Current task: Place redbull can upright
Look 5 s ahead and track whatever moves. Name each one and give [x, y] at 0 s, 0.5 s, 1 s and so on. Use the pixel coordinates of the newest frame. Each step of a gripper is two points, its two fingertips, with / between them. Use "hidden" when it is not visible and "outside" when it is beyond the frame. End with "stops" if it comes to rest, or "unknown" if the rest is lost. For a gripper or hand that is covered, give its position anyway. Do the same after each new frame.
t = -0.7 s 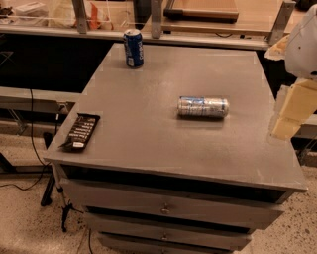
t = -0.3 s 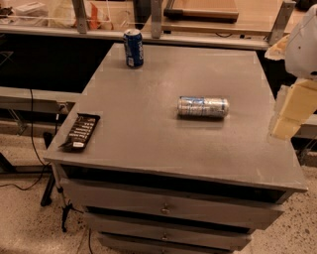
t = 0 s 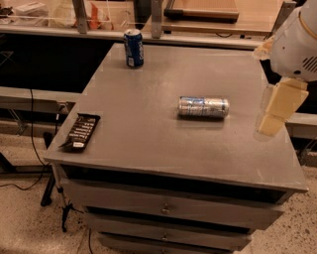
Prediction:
silver and blue Red Bull can: [203, 107] [203, 107] [203, 107] [203, 107] [203, 107] [204, 106] [205, 106] [205, 97] [206, 87] [206, 79] [204, 73]
robot gripper: [262, 137]/[255, 55] [228, 128]/[222, 58] [210, 125]/[207, 64] [202, 125]/[202, 73] [193, 125]/[198, 81] [194, 121]/[199, 89] [196, 117]/[201, 97] [196, 106]/[201, 89] [196, 96]/[201, 80] [196, 86]/[200, 72] [195, 79]/[197, 66]

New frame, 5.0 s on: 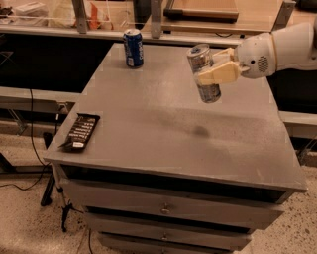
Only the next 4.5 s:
silver and blue Red Bull can: [204, 73] [202, 73] [201, 73] [199, 74] [196, 76] [198, 85] [199, 87] [200, 89] stops
robot gripper: [195, 79]/[197, 66] [193, 78]/[196, 65] [192, 77]/[194, 65] [190, 79]/[192, 66] [187, 81]/[190, 68] [190, 90]/[192, 77] [191, 92]/[193, 79] [192, 94]/[194, 81] [195, 101]/[198, 76] [201, 109]/[204, 68]

